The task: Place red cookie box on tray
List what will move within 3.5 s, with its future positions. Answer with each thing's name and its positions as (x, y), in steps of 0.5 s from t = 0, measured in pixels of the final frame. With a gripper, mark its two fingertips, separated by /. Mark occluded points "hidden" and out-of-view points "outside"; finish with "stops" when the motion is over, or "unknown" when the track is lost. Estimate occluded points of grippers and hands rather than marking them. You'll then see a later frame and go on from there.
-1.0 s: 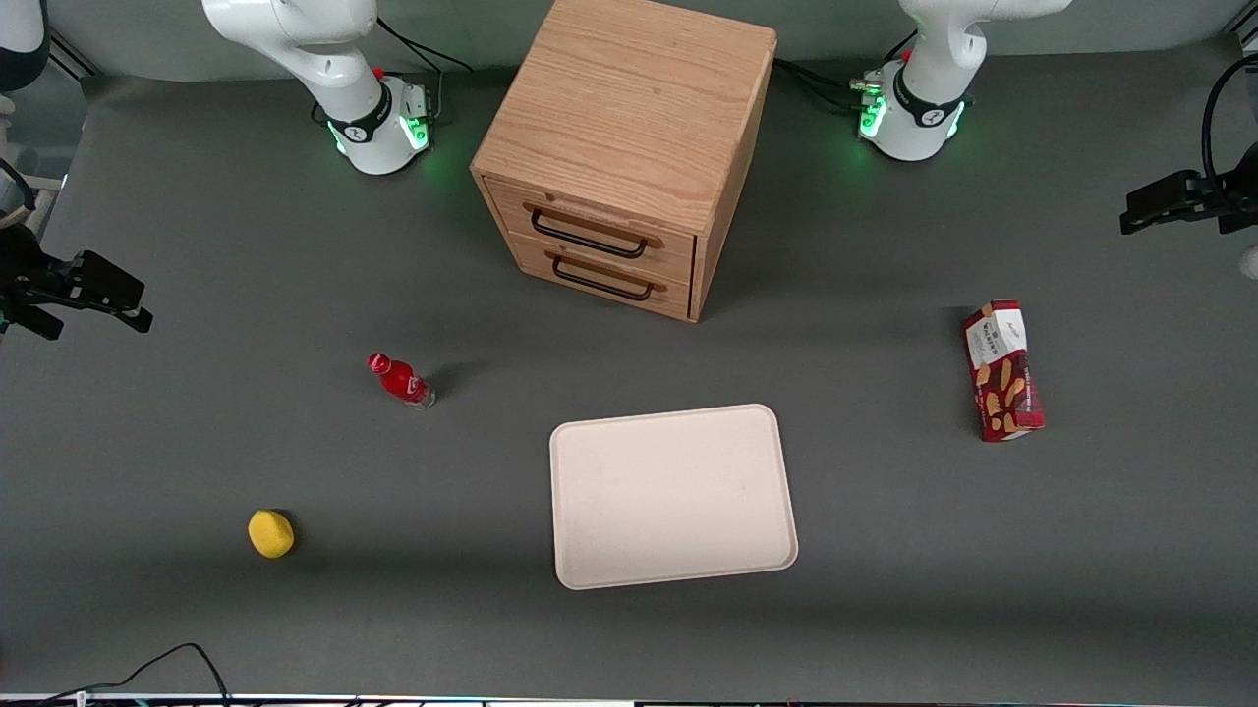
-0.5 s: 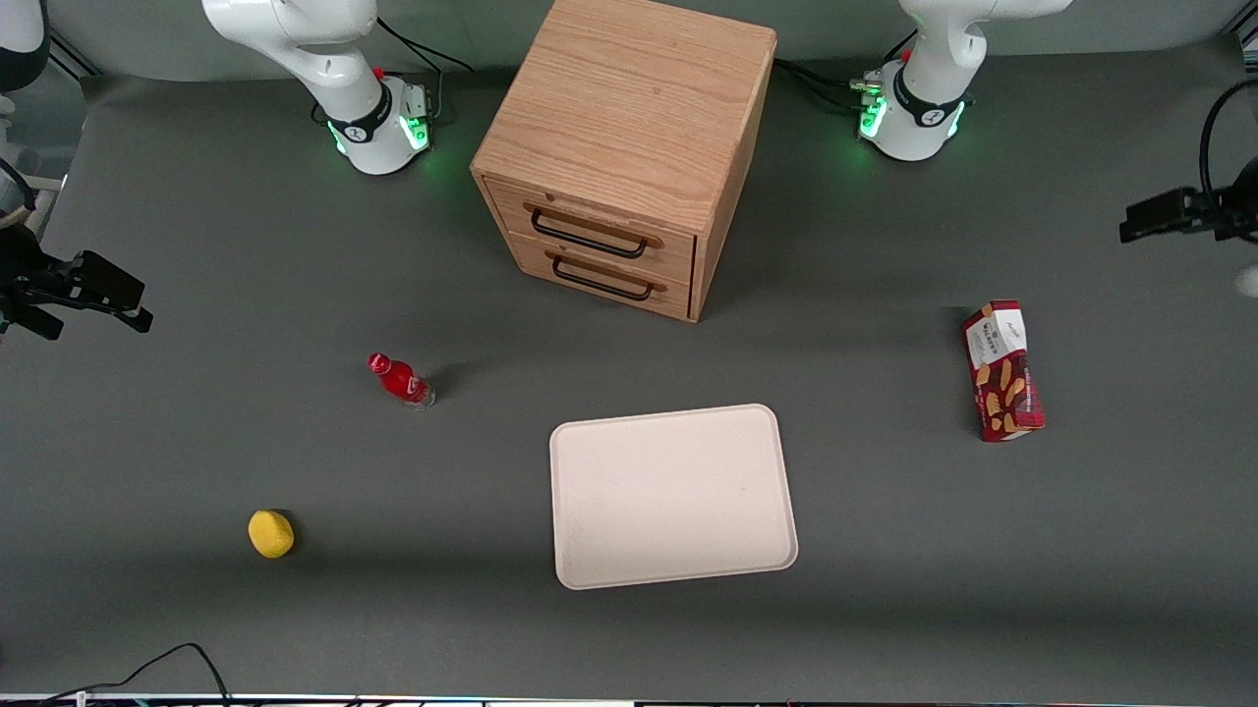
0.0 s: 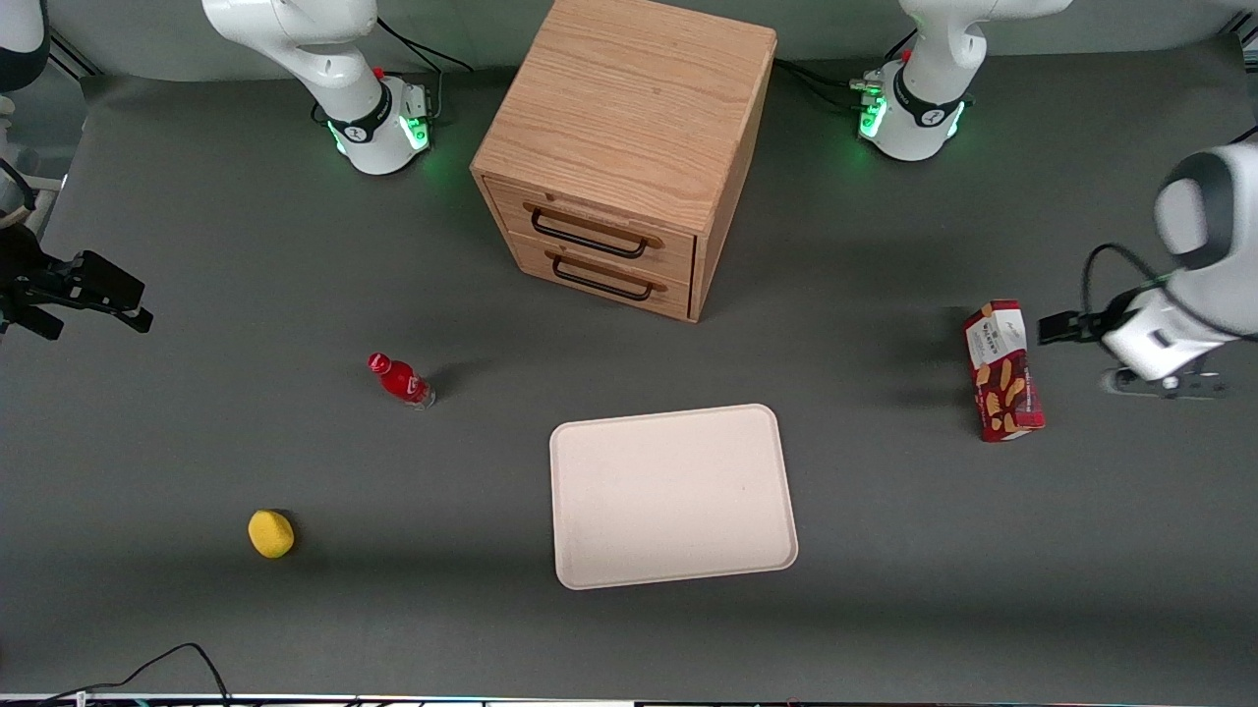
red cookie box: (1003, 371) (1003, 371) (1008, 373) (1073, 365) (921, 382) (786, 462) (769, 469) (767, 471)
gripper: (1044, 339)/(1109, 342) (993, 365)/(1039, 367) (1012, 372)/(1016, 372) (1072, 365)/(1076, 365) (912, 379)/(917, 378) (788, 460)/(792, 459) (768, 470)/(778, 468) (817, 447)/(874, 434)

